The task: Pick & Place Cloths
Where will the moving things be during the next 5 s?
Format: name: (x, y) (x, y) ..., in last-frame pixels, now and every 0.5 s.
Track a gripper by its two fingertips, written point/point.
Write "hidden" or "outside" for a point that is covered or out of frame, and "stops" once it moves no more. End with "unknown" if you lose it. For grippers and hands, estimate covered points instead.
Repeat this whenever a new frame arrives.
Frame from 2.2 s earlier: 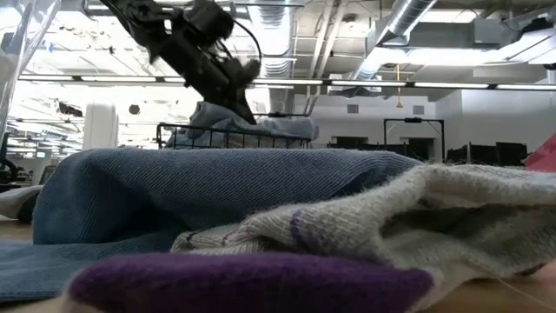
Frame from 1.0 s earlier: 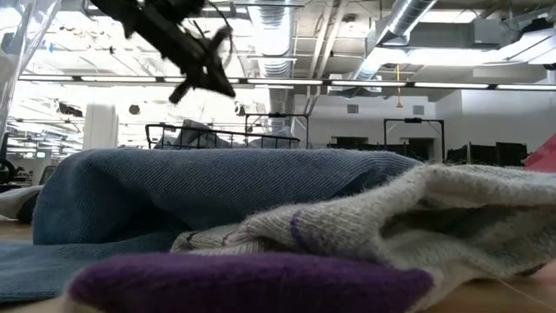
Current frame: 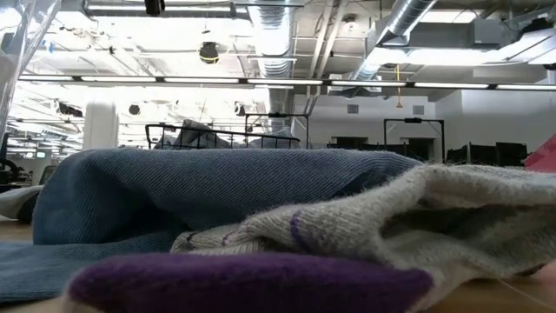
blue sock: (204, 216) (204, 216) (204, 216) (204, 216) (204, 216) (280, 165) (376, 102) (471, 39) hidden hidden hidden
robot's right gripper: outside outside outside outside/(232, 12) (1, 120)/(132, 157) (166, 220)/(202, 214) outside outside outside outside outside

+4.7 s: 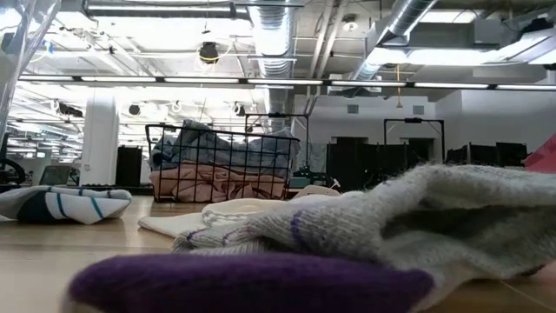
gray and purple sock: (343, 248) (343, 248) (343, 248) (343, 248) (343, 248) (336, 246) (345, 245) (354, 244) (362, 243) stops
beige sock: (356, 204) (356, 204) (356, 204) (356, 204) (356, 204) (358, 204) (408, 139) (458, 73) (508, 7) hidden hidden
robot's right gripper: outside outside outside (449, 20)/(457, 62) (366, 147)/(370, 168) (358, 214)/(371, 216) (352, 197)/(353, 198) (401, 60)/(401, 60) outside outside outside

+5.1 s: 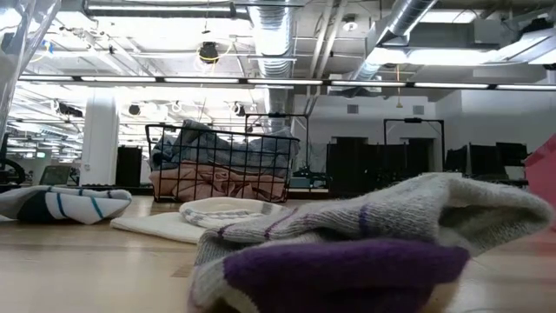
gray and purple sock: (362, 243) (362, 243) (362, 243) (377, 242) (394, 225) (408, 10) hidden hidden hidden hidden hidden
robot's right gripper: outside outside outside (414, 129)/(367, 152) (406, 243)/(399, 239) outside outside outside outside outside outside/(478, 34)

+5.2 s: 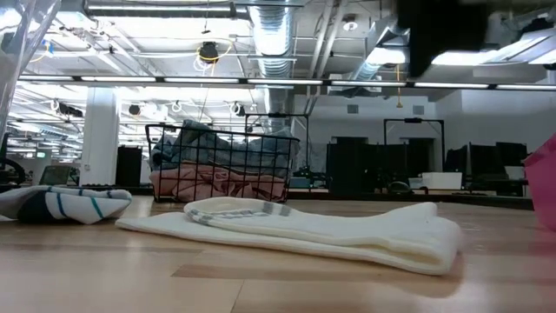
cream sock with gray stripes: (304, 231) (304, 231) (345, 199) (400, 158) (510, 81) hidden hidden hidden hidden hidden hidden
robot's right gripper: (406, 29)/(416, 74) (307, 188)/(323, 191) (332, 270)/(344, 256) (372, 130)/(372, 130) outside outside outside outside (405, 25)/(449, 64) (98, 11)/(140, 73) (77, 134)/(115, 144)

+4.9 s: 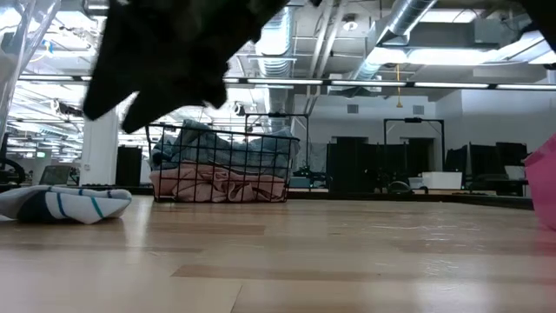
white sock with teal stripes: (63, 204) (63, 204) (101, 194) (235, 71) hidden (554, 132) (554, 130) hidden hidden hidden hidden
robot's right gripper: (94, 117)/(129, 131) (80, 201)/(117, 197) (126, 217)/(130, 217) (257, 80)/(257, 81) outside outside outside outside outside outside outside

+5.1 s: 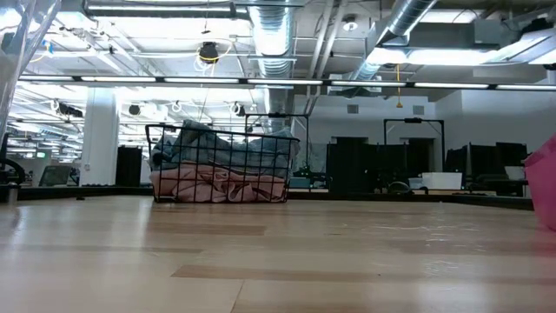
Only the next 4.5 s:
robot's left gripper: outside outside outside outside outside outside outside outside (127, 7)/(127, 7) (127, 7)/(127, 6)
robot's right gripper: outside outside outside outside outside (469, 31)/(469, 31) (477, 65)/(477, 65) (485, 60)/(485, 60) stops

